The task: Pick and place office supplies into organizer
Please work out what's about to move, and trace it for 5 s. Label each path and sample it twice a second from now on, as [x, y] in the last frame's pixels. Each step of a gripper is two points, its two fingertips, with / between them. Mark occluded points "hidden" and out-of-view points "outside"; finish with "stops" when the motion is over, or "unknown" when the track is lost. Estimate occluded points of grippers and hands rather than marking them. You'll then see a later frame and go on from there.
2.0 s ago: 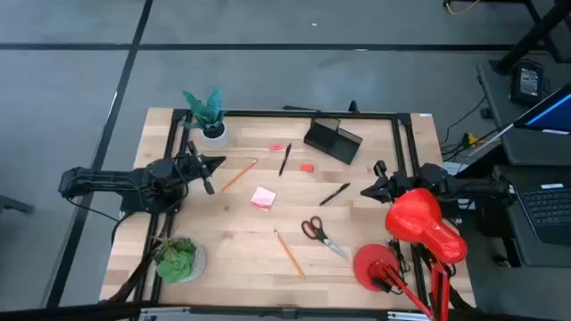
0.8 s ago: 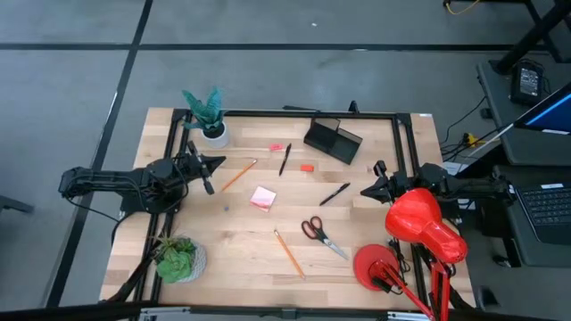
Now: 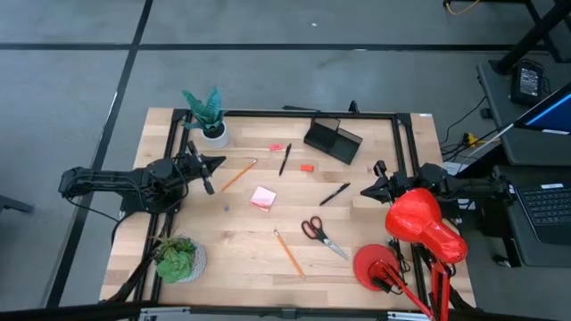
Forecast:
robot's left gripper: [226, 158]/[227, 158] [226, 158]/[227, 158] [226, 158]/[227, 158] [226, 158]/[227, 158] [226, 158]/[227, 158] [226, 158]/[227, 158] [226, 158]/[227, 158] [228, 163]/[228, 163] [230, 171]/[230, 171] [229, 161]/[229, 161] [233, 159]/[233, 159]
robot's right gripper: [361, 194]/[361, 193] [361, 194]/[361, 193] [361, 194]/[361, 193] [361, 194]/[361, 193] [361, 194]/[361, 193] [361, 194]/[361, 193] [361, 193]/[361, 193] [359, 186]/[359, 186] [359, 178]/[359, 178] stops

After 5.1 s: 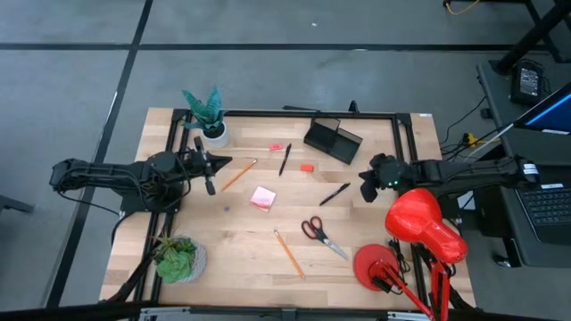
robot's right gripper: [359, 176]/[359, 176] [364, 178]/[364, 178] [369, 179]/[370, 178] [367, 179]/[372, 176] [366, 174]/[372, 171] stops

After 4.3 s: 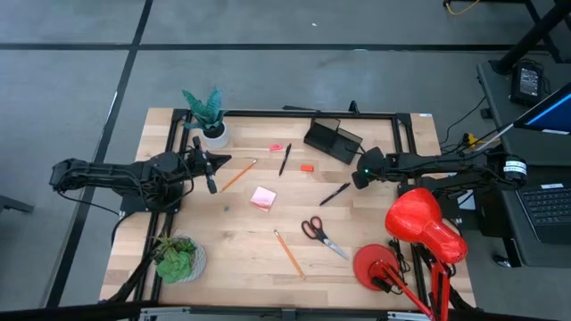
robot's right gripper: [365, 171]/[371, 168] [365, 172]/[371, 170] [364, 171]/[370, 169] [366, 171]/[370, 169] [367, 170]/[370, 169] [366, 170]/[368, 169] [365, 170]/[366, 170] [357, 164]/[359, 163] [343, 157]/[345, 156] [328, 154]/[329, 152] [317, 148]/[318, 146]

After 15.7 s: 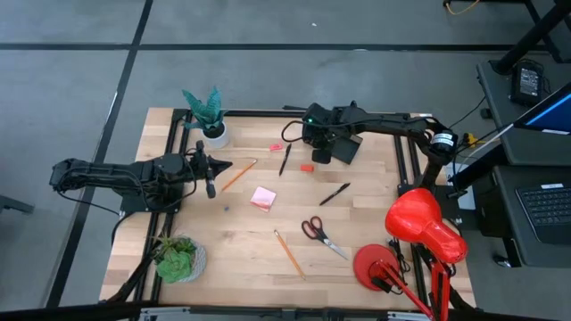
robot's left gripper: [233, 164]/[233, 164] [233, 164]/[233, 164] [233, 164]/[233, 164] [233, 164]/[233, 164] [233, 164]/[233, 164] [233, 164]/[233, 164] [233, 164]/[233, 164] [233, 166]/[233, 166] [233, 166]/[233, 166] [235, 169]/[235, 170] [242, 173]/[242, 173]
robot's right gripper: [314, 144]/[314, 139] [314, 148]/[316, 138] [318, 150]/[320, 139] [316, 154]/[317, 142] [307, 152]/[308, 140] [304, 149]/[304, 138] [302, 146]/[304, 135] [304, 156]/[304, 156] [308, 170]/[308, 169] [310, 187]/[310, 186] [311, 185]/[311, 184]

